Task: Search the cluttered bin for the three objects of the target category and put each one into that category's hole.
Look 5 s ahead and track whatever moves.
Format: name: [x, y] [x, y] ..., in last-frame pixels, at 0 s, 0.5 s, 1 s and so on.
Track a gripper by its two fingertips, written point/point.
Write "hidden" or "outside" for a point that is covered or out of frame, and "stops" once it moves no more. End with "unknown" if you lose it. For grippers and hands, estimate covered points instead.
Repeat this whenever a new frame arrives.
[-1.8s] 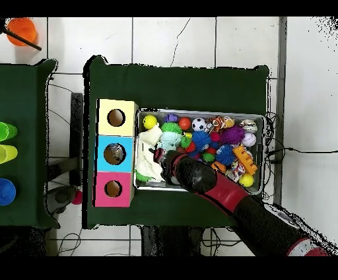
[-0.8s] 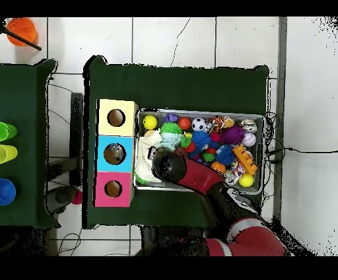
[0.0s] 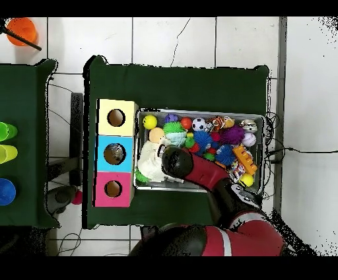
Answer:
cream cloth: [156, 160] [161, 161] [175, 163] [178, 163] [179, 163] [186, 164] [194, 164] [204, 166] [206, 166] [209, 168] [215, 174]
light blue cloth: [175, 144] [180, 143] [191, 146] [193, 146] [194, 146] [200, 147] [208, 149] [215, 150] [217, 150] [219, 150] [226, 155]
green spiky ball: [144, 173] [145, 171] [147, 168] [147, 166] [149, 162] [149, 162] stops
blue spiky ball: [202, 140] [206, 140] [211, 141] [213, 142] [213, 141] [218, 140] [220, 139] [221, 137] [222, 137] [221, 137] [220, 139]
gripper: [170, 149]/[170, 150] [180, 152]/[180, 152] [195, 155]/[195, 155] [195, 155]/[196, 155] [197, 154]/[197, 154] [204, 154]/[204, 154] [210, 155]/[210, 155] [219, 155]/[219, 155] [220, 154]/[220, 154] [223, 156]/[223, 156] [228, 170]/[228, 170]

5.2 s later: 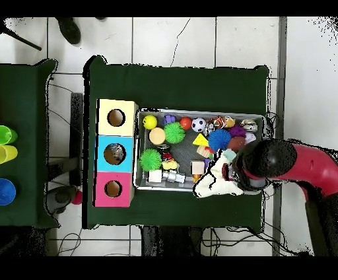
cream cloth: [219, 177] [228, 180] [229, 172] [229, 148] [226, 139] stops
light blue cloth: [229, 158] [237, 161] [240, 155] [243, 134] [244, 122] [246, 119] stops
gripper: [230, 176]/[231, 176] [238, 182]/[239, 182] [242, 175]/[242, 175] [247, 140]/[247, 140] [234, 136]/[246, 134] [225, 140]/[236, 139] [197, 145]/[207, 145] [179, 154]/[190, 154] [183, 169]/[194, 168] [197, 174]/[208, 172] [199, 169]/[210, 170]

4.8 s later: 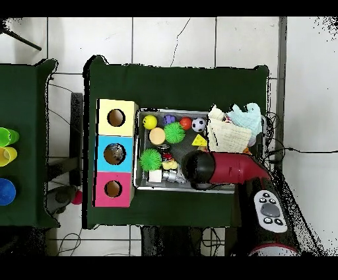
gripper: [200, 172]/[210, 172] [198, 166]/[209, 168] [194, 166]/[204, 169] [187, 165]/[197, 168] [182, 162]/[192, 165] [178, 165]/[188, 168] [177, 172]/[187, 173] [185, 172]/[195, 171] [189, 168]/[199, 168] [191, 160]/[201, 161] [188, 154]/[197, 157]

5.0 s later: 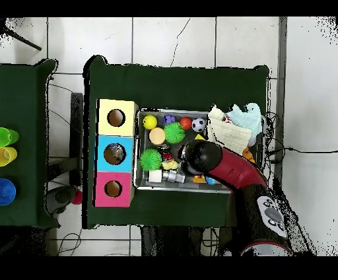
gripper: [186, 152]/[195, 155] [181, 153]/[190, 156] [180, 160]/[190, 162] [183, 167]/[192, 168] [184, 167]/[194, 168] [186, 162]/[196, 163] [187, 158]/[196, 159] [186, 156]/[196, 159] [184, 153]/[193, 156] [179, 153]/[187, 157] [175, 155]/[184, 158]

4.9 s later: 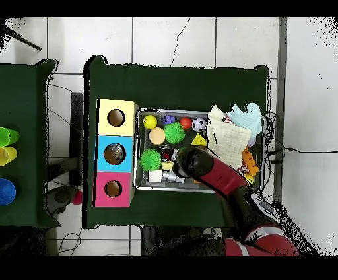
grey and blue toy figure: hidden hidden hidden hidden hidden [198, 166] [193, 158] [182, 145] [169, 127] [150, 119] [138, 120]
gripper: [175, 154]/[184, 158] [179, 156]/[188, 158] [184, 157]/[193, 158] [190, 157]/[194, 157] [190, 159]/[194, 160] [196, 164]/[200, 165] [196, 152]/[200, 154] [186, 137]/[190, 139] [172, 123]/[176, 125] [151, 118]/[155, 119] [139, 122]/[144, 123]

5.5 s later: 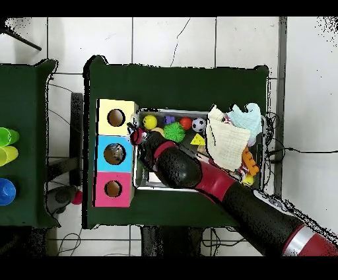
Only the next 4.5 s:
grey and blue toy figure: [133, 122] [123, 119] [116, 117] [104, 125] [99, 133] [94, 138] [89, 141] [89, 143] [93, 144] [104, 144]
gripper: [135, 124]/[139, 125] [128, 123]/[133, 124] [119, 122]/[124, 122] [107, 126]/[112, 126] [102, 134]/[107, 134] [98, 140]/[103, 140] [95, 143]/[100, 142] [94, 145]/[99, 144] [96, 146]/[101, 145] [104, 146]/[109, 145]

